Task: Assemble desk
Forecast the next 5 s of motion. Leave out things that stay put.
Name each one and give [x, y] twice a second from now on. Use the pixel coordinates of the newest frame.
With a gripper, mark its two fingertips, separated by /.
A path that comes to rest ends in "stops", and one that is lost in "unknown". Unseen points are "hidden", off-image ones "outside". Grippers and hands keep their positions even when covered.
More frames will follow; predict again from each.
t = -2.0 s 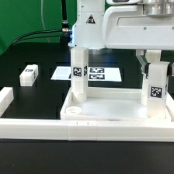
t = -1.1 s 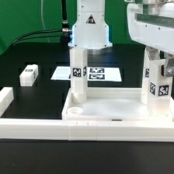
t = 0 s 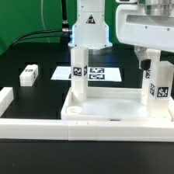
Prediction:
white desk top: [117, 107] [117, 107] [116, 107] [111, 103] [107, 101] [106, 104] stops
white tagged desk leg: [161, 91] [161, 91] [160, 91] [151, 89] [142, 88] [146, 88] stops
white tagged desk leg: [79, 74] [79, 74] [80, 74] [82, 70] [83, 66] [77, 70] stops
white tagged desk leg: [150, 77] [150, 77] [150, 77] [150, 77] [149, 76] [145, 75] stops
gripper: [148, 70]/outside [144, 72]/outside [146, 72]/[172, 74] [143, 73]/[159, 75] [133, 71]/[147, 75] [118, 51]/[150, 55] [86, 38]/[119, 40] [75, 39]/[109, 41] [39, 61]/[69, 64] [22, 66]/[47, 68] [10, 66]/[34, 68]

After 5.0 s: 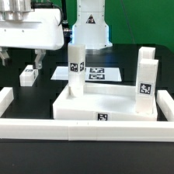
white tagged desk leg: [29, 75] [29, 75] [29, 75] [29, 75] [29, 75] [29, 75] [29, 75] [29, 73] [28, 70] [33, 57] [33, 57]
gripper: [10, 66]/[34, 68] [3, 66]/[30, 69] [11, 66]/[37, 67] [13, 72]/[38, 72] [14, 74]/[38, 75] [14, 72]/[37, 72] [11, 74]/[34, 75] [15, 76]/[35, 77] [20, 75]/[30, 76] [26, 55]/[37, 55] [24, 57]/[35, 57]

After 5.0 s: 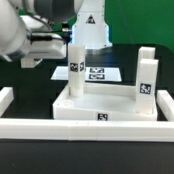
white desk top: [106, 104] [106, 104] [106, 104] [106, 104] [106, 104] [106, 104] [106, 104] [106, 104] [106, 103] [106, 103] [102, 104]
white tagged desk leg: [146, 88] [146, 88] [146, 88] [146, 88] [146, 88] [146, 88] [146, 88] [146, 88] [146, 87] [146, 87] [142, 88]
white tagged desk leg: [33, 57] [31, 55] [33, 56] [35, 59] [40, 60] [49, 59] [62, 62] [64, 70] [64, 73] [67, 77] [62, 78]
gripper: [24, 57]/[35, 57] [24, 49]/[36, 50] [30, 47]/[42, 48] [30, 49]/[43, 50] [30, 47]/[43, 48] [42, 44]/[56, 45] [54, 46]/[69, 47] [57, 54]/[72, 55] [57, 57]/[72, 58] [63, 61]/[77, 62] [53, 62]/[68, 63]

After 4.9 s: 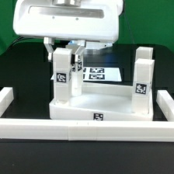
white desk top: [103, 104] [100, 104] [100, 104] [100, 104] [100, 104] [100, 104] [100, 104] [100, 104] [98, 104] [98, 104] [105, 105]
white tagged desk leg: [142, 88] [140, 88] [139, 88] [139, 88] [139, 88] [139, 88] [139, 88] [139, 88] [136, 88] [136, 88] [145, 89]
white tagged desk leg: [75, 70] [73, 69] [72, 69] [72, 69] [72, 69] [72, 69] [72, 69] [72, 69] [71, 69] [71, 69] [78, 70]
white tagged desk leg: [142, 75] [141, 75] [140, 75] [140, 75] [140, 75] [140, 75] [140, 75] [140, 75] [139, 76] [139, 76] [146, 76]
white tagged desk leg: [63, 78] [60, 78] [59, 77] [59, 77] [59, 77] [59, 77] [59, 77] [59, 77] [57, 77] [56, 77] [63, 78]
gripper: [56, 62]/[71, 63] [52, 62]/[67, 63] [43, 59]/[75, 61] [38, 43]/[71, 44] [39, 46]/[72, 47] [44, 54]/[76, 53] [41, 57]/[74, 58] [40, 61]/[72, 62] [49, 61]/[64, 62] [50, 61]/[61, 64] [64, 61]/[67, 65]

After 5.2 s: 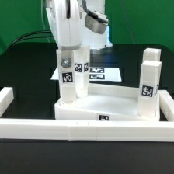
white desk top: [109, 105] [109, 105] [109, 105] [109, 105] [109, 105] [109, 105] [112, 103] [115, 102] stops
white tagged desk leg: [149, 90] [149, 90] [149, 90] [149, 90] [149, 90] [149, 89] [154, 86] [158, 82] stops
white tagged desk leg: [150, 77] [150, 77] [150, 77] [150, 77] [149, 77] [149, 76] [148, 74] [147, 71] stops
white tagged desk leg: [67, 78] [67, 78] [67, 78] [67, 78] [67, 78] [67, 78] [72, 78] [78, 78] [79, 78] stops
gripper: [65, 62]/[67, 65] [61, 61]/[74, 69] [56, 63]/[83, 67] [52, 65]/[84, 65] [56, 66]/[76, 65] [60, 66]/[74, 66] [64, 65]/[75, 68] [77, 64]/[81, 68] [74, 64]/[82, 71] [68, 65]/[92, 71] [65, 66]/[97, 69]

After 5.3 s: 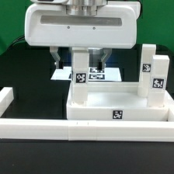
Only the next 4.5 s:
white desk top: [116, 102] [114, 102] [112, 102] [111, 102] [114, 102] [114, 102] stops
white tagged desk leg: [158, 82] [157, 82] [154, 83] [154, 83] [155, 83] [156, 82] [157, 83] stops
white tagged desk leg: [80, 78] [79, 78] [77, 78] [77, 78] [77, 78] [77, 79] [76, 79] stops
gripper: [64, 68]/[97, 69] [64, 68]/[89, 68] [70, 68]/[84, 68] [70, 68]/[84, 70] [71, 68]/[81, 71] [72, 68]/[74, 72] [74, 69]/[70, 73] [77, 68]/[75, 76] [71, 69]/[83, 75] [66, 68]/[93, 73]

